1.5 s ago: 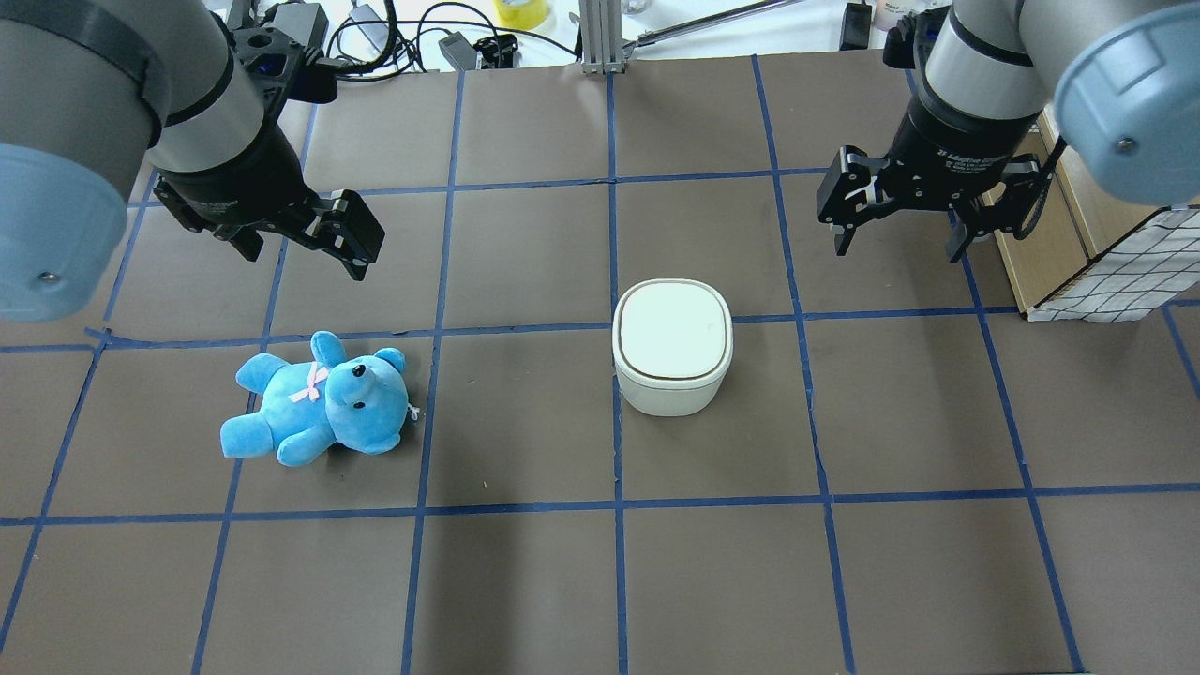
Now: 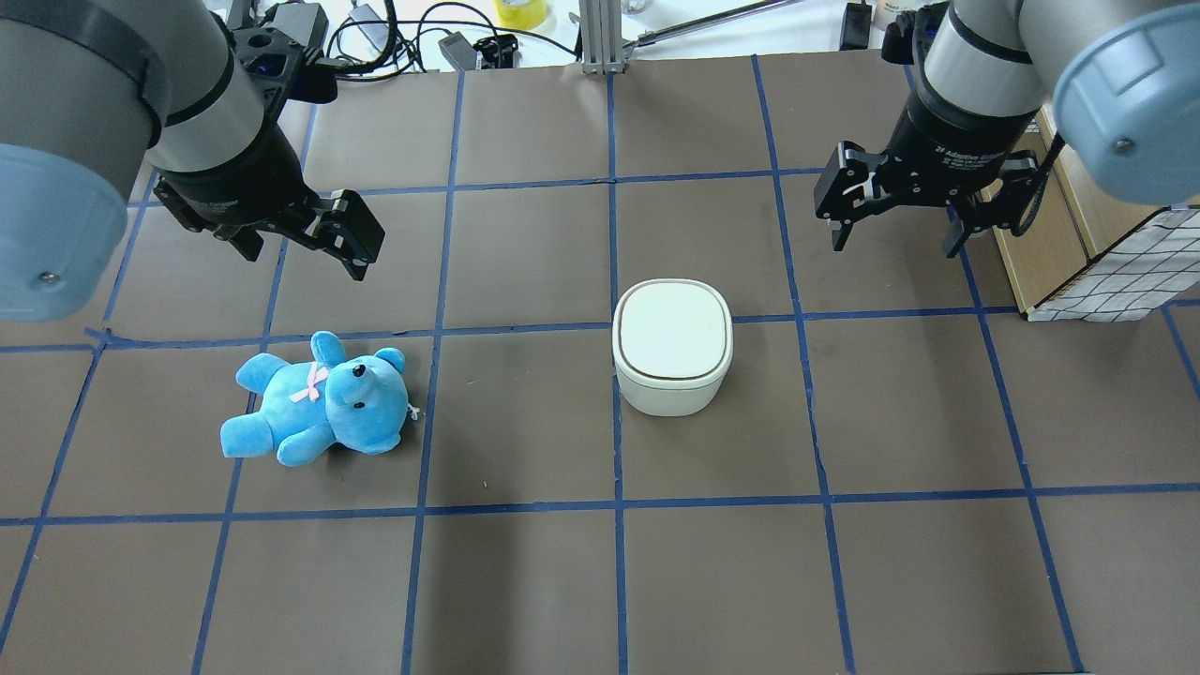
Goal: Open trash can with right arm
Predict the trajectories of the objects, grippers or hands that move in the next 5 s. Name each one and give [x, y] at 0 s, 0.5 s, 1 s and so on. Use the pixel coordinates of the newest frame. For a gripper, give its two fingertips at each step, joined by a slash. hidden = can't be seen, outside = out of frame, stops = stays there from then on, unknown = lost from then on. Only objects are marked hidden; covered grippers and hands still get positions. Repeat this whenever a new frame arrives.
robot's right gripper: [841, 244]/[944, 250] [840, 244]/[943, 250] [835, 238]/[937, 244] [840, 237]/[921, 242] [868, 243]/[876, 244] [839, 253]/[839, 253] [779, 267]/[780, 267] [738, 298]/[738, 298] [721, 308]/[721, 308] [719, 317]/[720, 317] [719, 319]/[720, 319]

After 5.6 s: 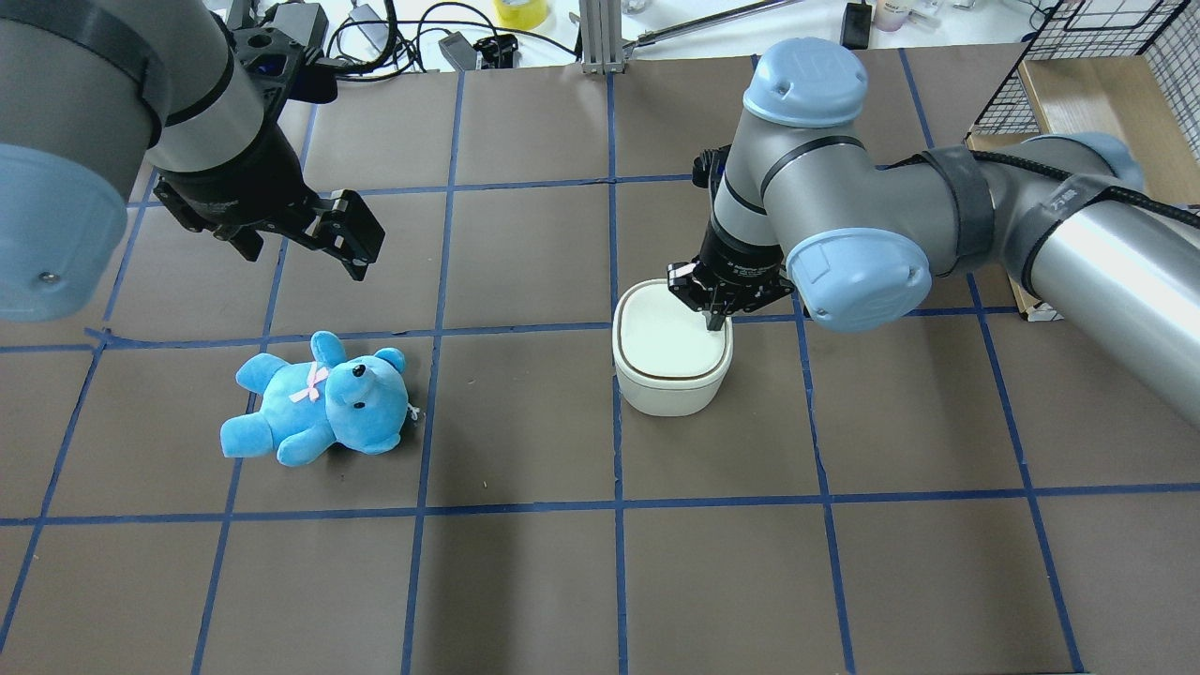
robot's right gripper: [716, 324]/[716, 324] [715, 326]/[715, 326] [714, 321]/[714, 321] [709, 293]/[712, 293] [708, 244]/[763, 247] [756, 240]/[847, 244] [821, 258]/[922, 261] [837, 278]/[944, 281] [840, 283]/[947, 286] stops

